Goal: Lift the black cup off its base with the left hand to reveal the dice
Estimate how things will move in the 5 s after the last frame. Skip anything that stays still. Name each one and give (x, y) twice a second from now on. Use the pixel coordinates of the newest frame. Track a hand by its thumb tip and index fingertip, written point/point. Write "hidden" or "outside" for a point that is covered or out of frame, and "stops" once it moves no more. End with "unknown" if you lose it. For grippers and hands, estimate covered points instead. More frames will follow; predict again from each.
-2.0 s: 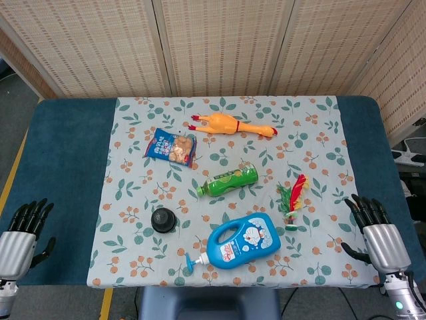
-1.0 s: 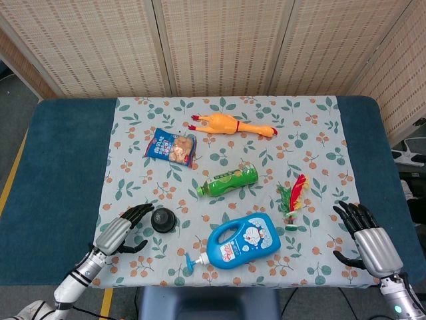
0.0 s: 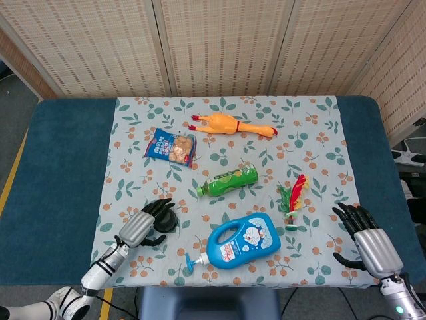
black dice cup: (163, 220) (163, 220) (163, 220) (164, 220) (164, 221) (165, 221) (166, 220) (167, 220) (165, 221) (161, 218) (154, 212)
black round base: (164, 221) (164, 221) (164, 221) (165, 221) (166, 221) (166, 221) (167, 220) (167, 220) (166, 222) (162, 219) (155, 213)
left robot hand: (165, 235)/(175, 203) (163, 235)/(172, 203) (160, 234)/(166, 201) (161, 234)/(166, 201) (164, 234)/(169, 201) (167, 233)/(171, 201) (168, 232)/(172, 200) (168, 232)/(172, 202) (164, 233)/(170, 207) (159, 230)/(166, 203) (152, 225)/(159, 197)

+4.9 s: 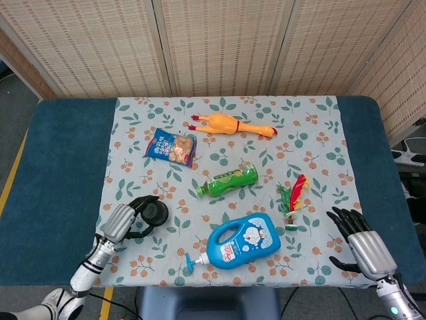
left robot hand: (152, 225)/(159, 197) (151, 224)/(158, 195) (156, 223)/(164, 193) (151, 228)/(159, 199) (157, 220)/(165, 189) (148, 224)/(155, 195) (150, 227)/(157, 199) (150, 225)/(158, 194) (158, 228)/(167, 198) (158, 224)/(168, 199) (157, 223)/(163, 201)

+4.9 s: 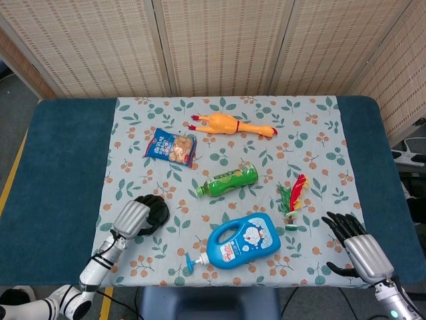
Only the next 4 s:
black dice cup: (156, 213) (151, 208) (153, 211) (155, 214) (156, 215) (156, 215) (152, 210) (123, 206) (120, 210)
left robot hand: (158, 223)/(164, 203) (153, 221)/(159, 197) (154, 223)/(160, 199) (158, 226)/(164, 203) (158, 226)/(169, 199) (156, 227)/(165, 203) (153, 224)/(161, 199) (127, 219)/(134, 198) (122, 223)/(130, 190)

